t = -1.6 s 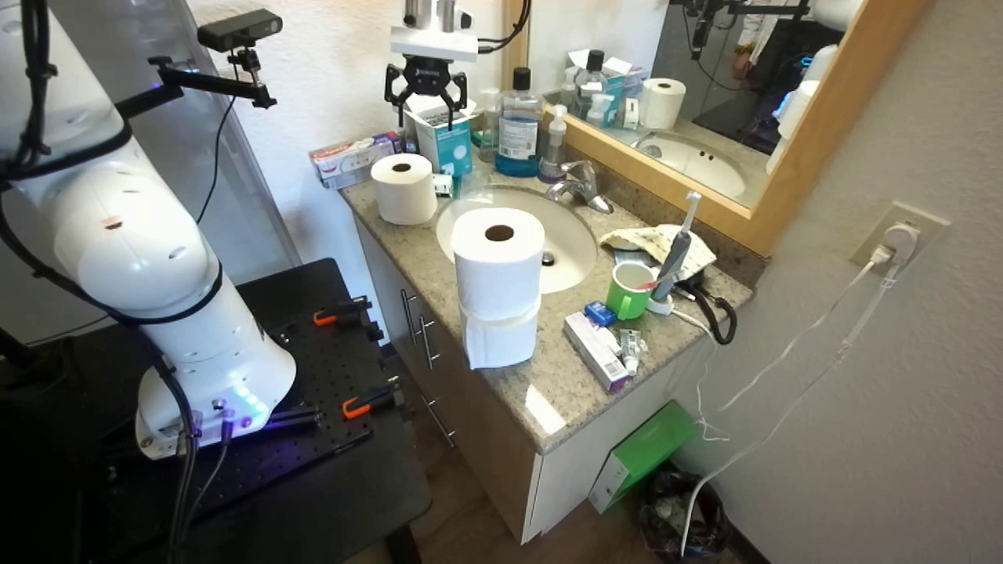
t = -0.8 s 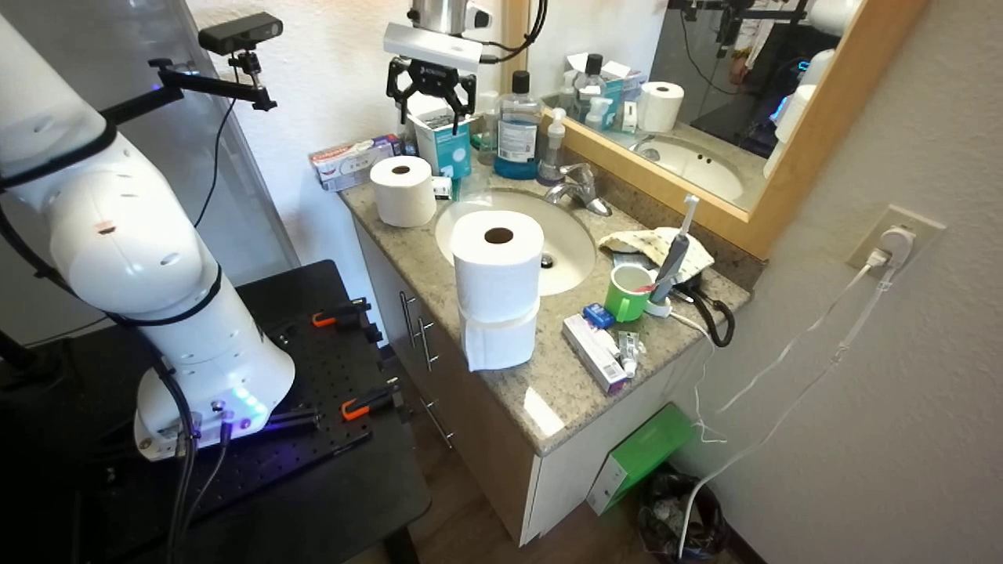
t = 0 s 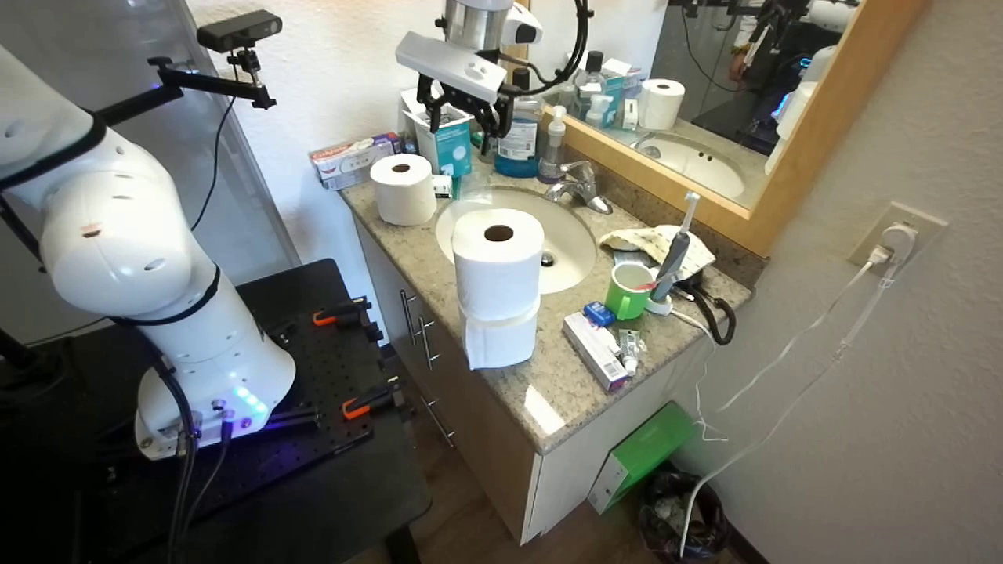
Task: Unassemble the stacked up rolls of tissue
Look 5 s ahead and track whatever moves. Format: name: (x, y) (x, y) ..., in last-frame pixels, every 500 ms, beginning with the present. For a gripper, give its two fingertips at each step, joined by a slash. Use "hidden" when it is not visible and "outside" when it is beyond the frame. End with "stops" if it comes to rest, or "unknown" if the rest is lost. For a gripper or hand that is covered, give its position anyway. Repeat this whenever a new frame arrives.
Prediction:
gripper: (484, 151)/(438, 132) (498, 163)/(453, 140) (489, 183)/(447, 156) (482, 212)/(442, 180) (484, 216)/(445, 184) (517, 211)/(482, 178) (515, 193)/(480, 164) (510, 197)/(477, 164) (510, 213)/(477, 177) (505, 207)/(472, 173) (498, 215)/(465, 183)

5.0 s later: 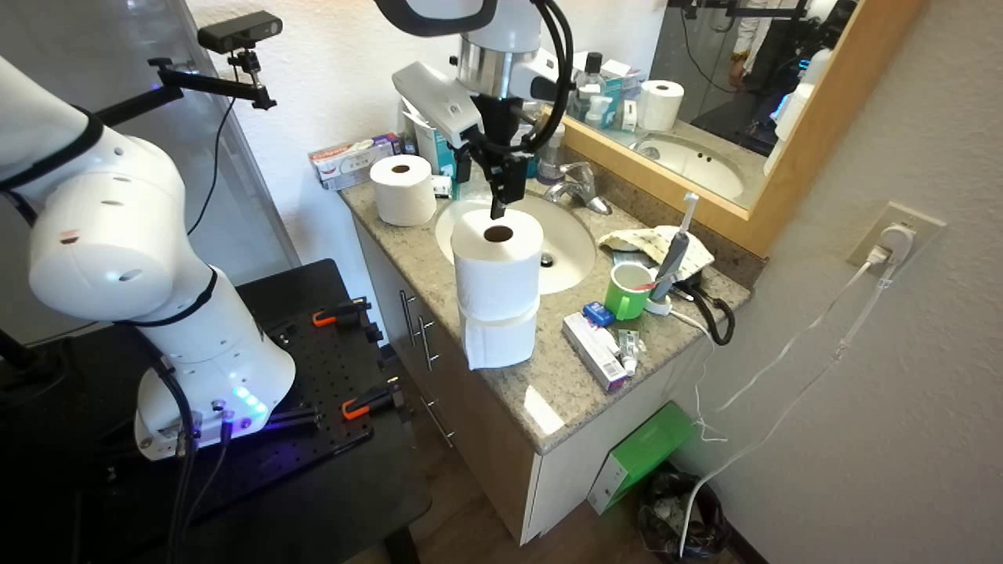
gripper: (498, 215)/(465, 183) (490, 228)/(459, 194) (489, 233)/(458, 199) (484, 231)/(462, 207) (476, 224)/(471, 219) (485, 232)/(465, 210) (492, 230)/(461, 195) (493, 228)/(462, 193) (493, 228)/(462, 193) (492, 232)/(461, 198) (492, 236)/(460, 202)

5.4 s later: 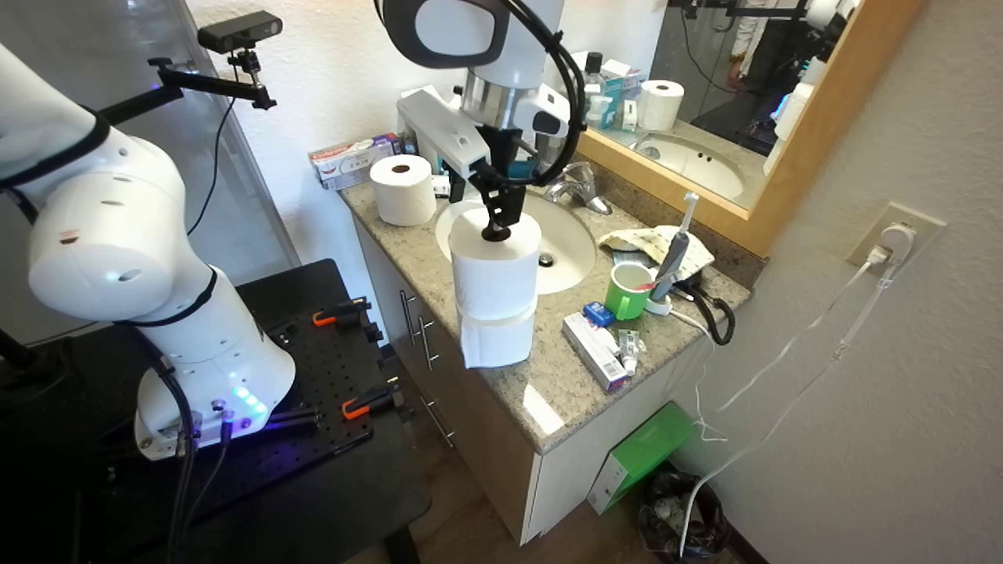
white toilet paper roll: (495, 263) (495, 263) (487, 258) (491, 255) (494, 251) (502, 211) (492, 175) (485, 177) (476, 171) (472, 192) (468, 212)
gripper: (492, 237)/(458, 203) (489, 242)/(455, 210) (483, 238)/(464, 221) (482, 238)/(469, 225) (487, 226)/(473, 213) (492, 184)/(475, 175) (478, 154)/(460, 148) (470, 157)/(453, 151) (462, 152)/(444, 147) (459, 169)/(441, 164) (457, 194)/(441, 186)

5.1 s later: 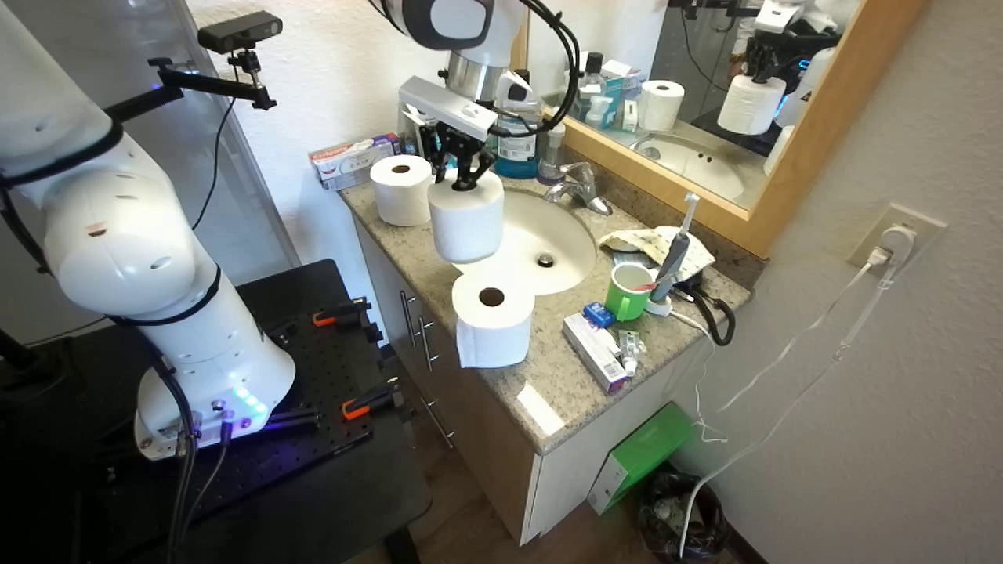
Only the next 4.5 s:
white toilet paper roll: (467, 215) (479, 225) (481, 241) (476, 254) (467, 263) (459, 271) stops
gripper: (457, 196)/(441, 188) (471, 208)/(457, 198) (478, 223)/(466, 213) (462, 251)/(449, 240) (449, 258)/(436, 248) (448, 257)/(434, 248) (449, 256)/(434, 247) (464, 245)/(428, 228) (462, 226)/(427, 213) (469, 206)/(423, 191)

